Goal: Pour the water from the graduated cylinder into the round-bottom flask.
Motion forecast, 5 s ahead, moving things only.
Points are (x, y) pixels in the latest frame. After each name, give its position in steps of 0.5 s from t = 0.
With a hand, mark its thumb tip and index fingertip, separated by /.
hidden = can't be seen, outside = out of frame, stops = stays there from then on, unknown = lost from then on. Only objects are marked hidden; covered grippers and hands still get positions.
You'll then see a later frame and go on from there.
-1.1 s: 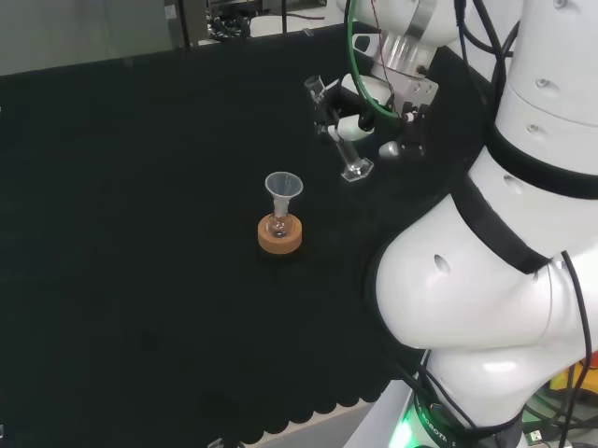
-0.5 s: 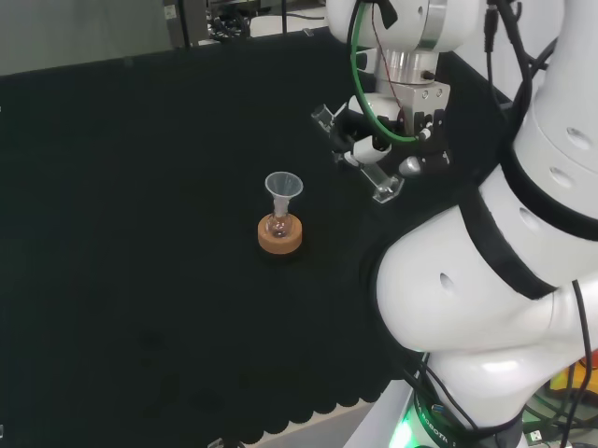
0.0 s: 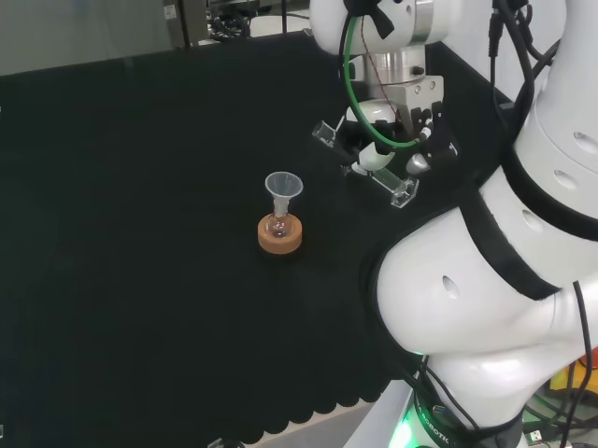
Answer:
clear graduated cylinder: (363, 162) (357, 170) (353, 177) (354, 182) (352, 182) (354, 181) (354, 181) (353, 181) (349, 178) (347, 174) (347, 171)
robot hand: (354, 168)/(343, 161) (348, 175)/(338, 167) (343, 184)/(335, 174) (344, 188)/(334, 178) (342, 189)/(331, 180) (343, 187)/(331, 179) (345, 188)/(332, 180) (343, 188)/(329, 182) (339, 186)/(325, 181) (338, 184)/(324, 178) (338, 181)/(323, 176)

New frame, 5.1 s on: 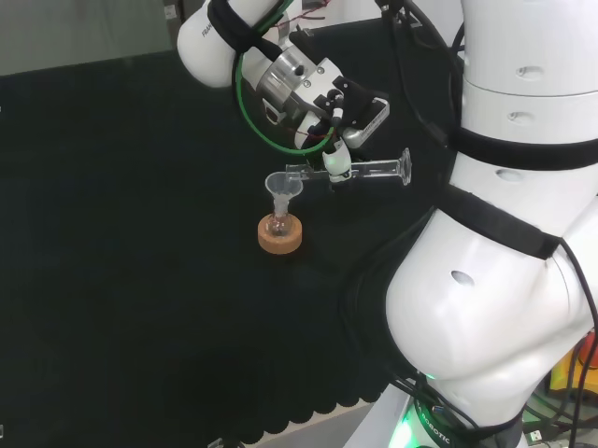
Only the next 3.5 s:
clear graduated cylinder: (347, 170) (345, 169) (341, 168) (338, 168) (337, 167) (336, 166) (340, 162) (340, 156)
robot hand: (338, 180)/(323, 175) (337, 179)/(321, 175) (334, 179)/(318, 176) (330, 179)/(315, 176) (330, 179)/(314, 175) (329, 178)/(313, 175) (332, 173)/(317, 168) (331, 164)/(318, 157)

